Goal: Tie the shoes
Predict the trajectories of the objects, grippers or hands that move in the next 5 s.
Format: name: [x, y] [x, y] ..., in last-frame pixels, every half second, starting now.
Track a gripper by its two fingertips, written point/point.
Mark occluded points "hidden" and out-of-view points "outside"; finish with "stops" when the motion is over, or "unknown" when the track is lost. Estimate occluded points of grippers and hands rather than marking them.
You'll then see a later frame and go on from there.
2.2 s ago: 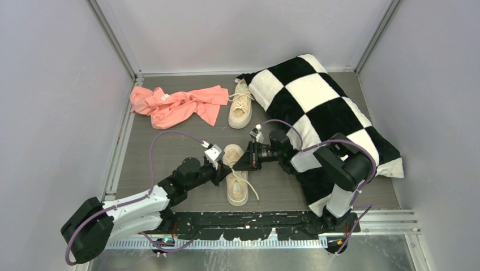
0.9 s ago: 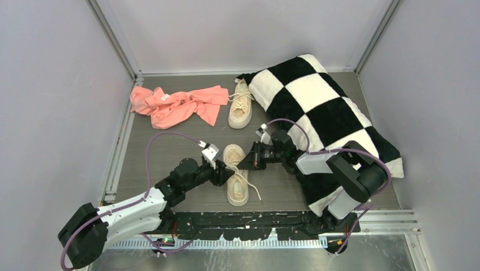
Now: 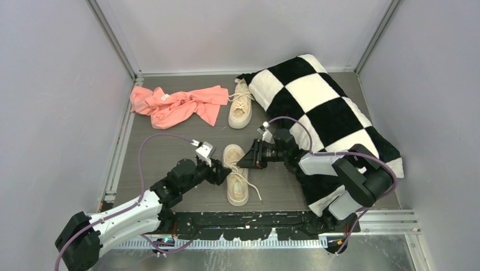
robot's left gripper: [221, 162]/[231, 169] [222, 163]/[232, 169] [228, 164]/[234, 167] [232, 163]/[233, 163] [233, 163]/[234, 163] [231, 161]/[236, 163] [217, 148]/[232, 154] [221, 158]/[234, 165] [229, 163]/[239, 169] [229, 156]/[239, 162] [233, 161]/[241, 165]
robot's right gripper: [237, 164]/[240, 165] [242, 167]/[245, 168] [244, 170]/[248, 171] [241, 171]/[245, 171] [238, 175]/[244, 174] [243, 177]/[243, 177] [249, 164]/[249, 164] [258, 154]/[258, 154] [264, 146]/[264, 146] [266, 152]/[266, 152] [266, 152]/[266, 152]

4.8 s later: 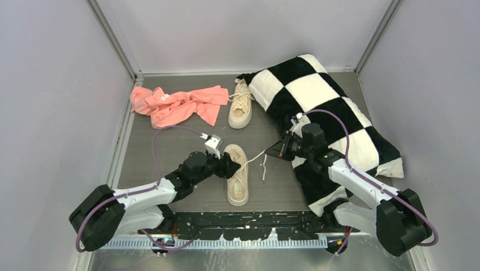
robot's left gripper: [231, 159]/[240, 164] [235, 160]/[241, 163] [238, 162]/[240, 164] [238, 163]/[241, 165] [240, 164]/[240, 165] [241, 167]/[241, 168] stops
robot's right gripper: [266, 152]/[266, 152] [266, 152]/[266, 152] [266, 152]/[266, 152] [266, 152]/[266, 152] [264, 153]/[264, 153] [245, 160]/[245, 160] [241, 161]/[241, 161] [241, 167]/[241, 167] [235, 166]/[235, 166] [233, 158]/[233, 158] [248, 160]/[249, 160]

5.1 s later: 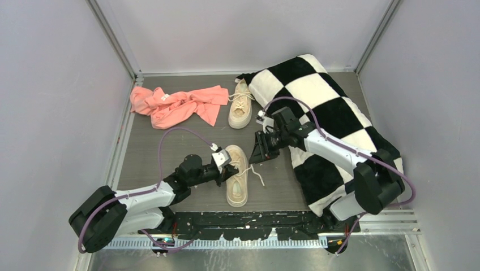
robot's left gripper: [238, 169]/[239, 170] [238, 169]/[238, 169] [238, 168]/[238, 169] [237, 167]/[239, 169] [224, 156]/[232, 162] [196, 170]/[207, 164] [213, 171]/[217, 162] [219, 165]/[221, 158] [214, 167]/[214, 167] [211, 172]/[212, 170] [208, 170]/[216, 163]
robot's right gripper: [250, 163]/[254, 162] [240, 154]/[248, 154] [231, 161]/[237, 161] stops

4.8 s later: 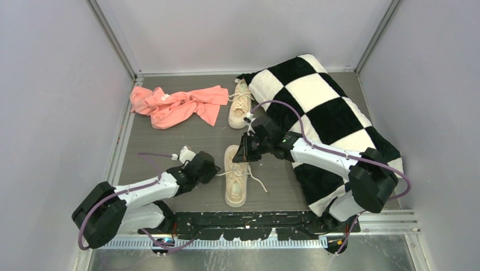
robot's left gripper: [215, 171]/[218, 167] [211, 168]/[219, 166] [219, 166]/[227, 170] [228, 168]/[235, 175] [231, 167]/[238, 174] [235, 168]/[238, 171] stops
robot's right gripper: [234, 161]/[234, 161] [234, 161]/[234, 161] [234, 161]/[234, 161] [234, 161]/[234, 161] [234, 161]/[234, 161] [234, 161]/[234, 161] [233, 161]/[235, 161] [252, 165]/[263, 165] [258, 185]/[269, 183] [262, 182]/[262, 182] [247, 161]/[247, 161]

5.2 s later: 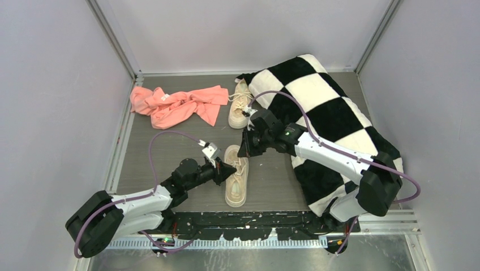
robot's right gripper: [239, 156]/[239, 156] [240, 156]/[240, 156] [239, 168]/[239, 168] [232, 171]/[232, 171] [260, 181]/[271, 178] [259, 170]/[270, 168] [252, 166]/[261, 166] [255, 167]/[255, 167] [240, 165]/[240, 165] [224, 164]/[224, 164] [226, 157]/[226, 157]

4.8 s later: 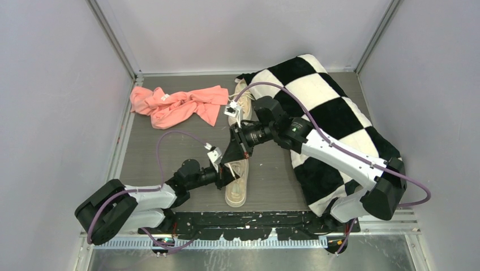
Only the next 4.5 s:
robot's right gripper: [222, 160]/[222, 160] [225, 155]/[225, 155] [224, 155]/[224, 155] [225, 156]/[225, 156] [220, 144]/[220, 144] [227, 143]/[227, 143] [231, 153]/[231, 153] [239, 156]/[239, 156] [245, 148]/[252, 150] [242, 153]/[250, 153]

